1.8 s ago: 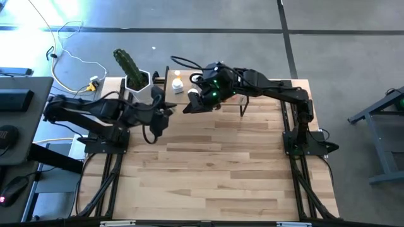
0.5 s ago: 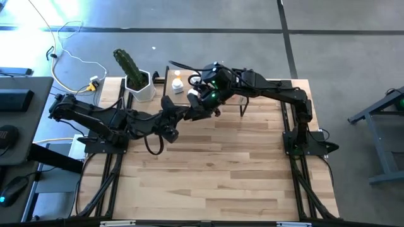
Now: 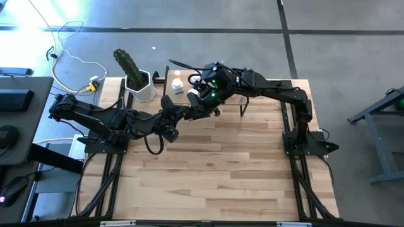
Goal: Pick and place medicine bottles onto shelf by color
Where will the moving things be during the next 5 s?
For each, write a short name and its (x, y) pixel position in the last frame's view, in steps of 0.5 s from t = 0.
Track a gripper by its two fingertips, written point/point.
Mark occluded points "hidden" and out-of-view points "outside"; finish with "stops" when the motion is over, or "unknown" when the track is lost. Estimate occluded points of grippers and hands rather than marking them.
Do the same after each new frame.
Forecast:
small yellow bottle with white cap: hidden hidden (185, 107) (186, 101) (188, 91) (189, 81) (187, 77) (182, 76) (179, 78) stops
robot's left gripper: (190, 108)/(189, 111) (190, 108)/(189, 110) (188, 102)/(188, 110) (182, 96)/(185, 105) (179, 91)/(185, 100) (180, 87)/(185, 96) (179, 77)/(182, 83) (180, 71)/(182, 77) (181, 71)/(182, 76) (182, 74)/(182, 77) (182, 76)/(182, 80)
robot's right gripper: (186, 119)/(188, 120) (186, 119)/(189, 120) (187, 119)/(189, 120) (187, 110)/(189, 110) (189, 100)/(191, 99) (191, 89)/(193, 87) (189, 87)/(190, 84) (183, 85)/(184, 82) (179, 89)/(179, 86) stops

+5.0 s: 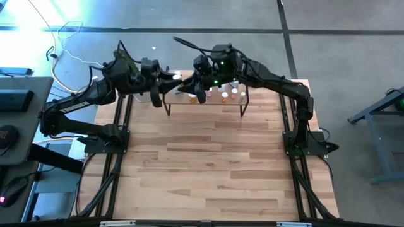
small yellow bottle with white cap: (178, 81) (174, 86) (170, 91) (169, 94) (173, 96) (179, 97) stops
robot's left gripper: (182, 76)/(182, 80) (182, 81)/(182, 85) (171, 85)/(172, 89) (171, 89)/(173, 92) (175, 93)/(177, 96) (180, 93)/(183, 96) (181, 93)/(184, 96) (181, 92)/(184, 95) (179, 90)/(185, 97) stops
robot's right gripper: (179, 89)/(180, 85) (181, 91)/(184, 86) (189, 74)/(193, 69) (213, 48)/(216, 41) (224, 35)/(227, 29) stops

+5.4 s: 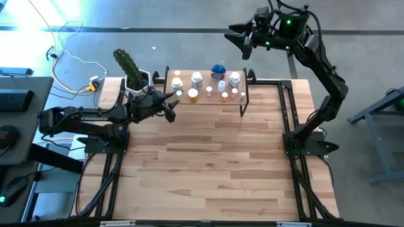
robot's left gripper: (174, 94)/(179, 100) (170, 101)/(173, 107) (160, 114)/(161, 122) (159, 125)/(158, 133) stops
robot's right gripper: (225, 35)/(229, 28) (218, 50)/(221, 42) (194, 67)/(197, 59) (193, 72)/(197, 66) (213, 71)/(217, 64) (249, 86)/(257, 77) (259, 100)/(267, 94) (244, 125)/(246, 117) (252, 131)/(250, 123) (259, 134)/(257, 124) (255, 128)/(256, 119)

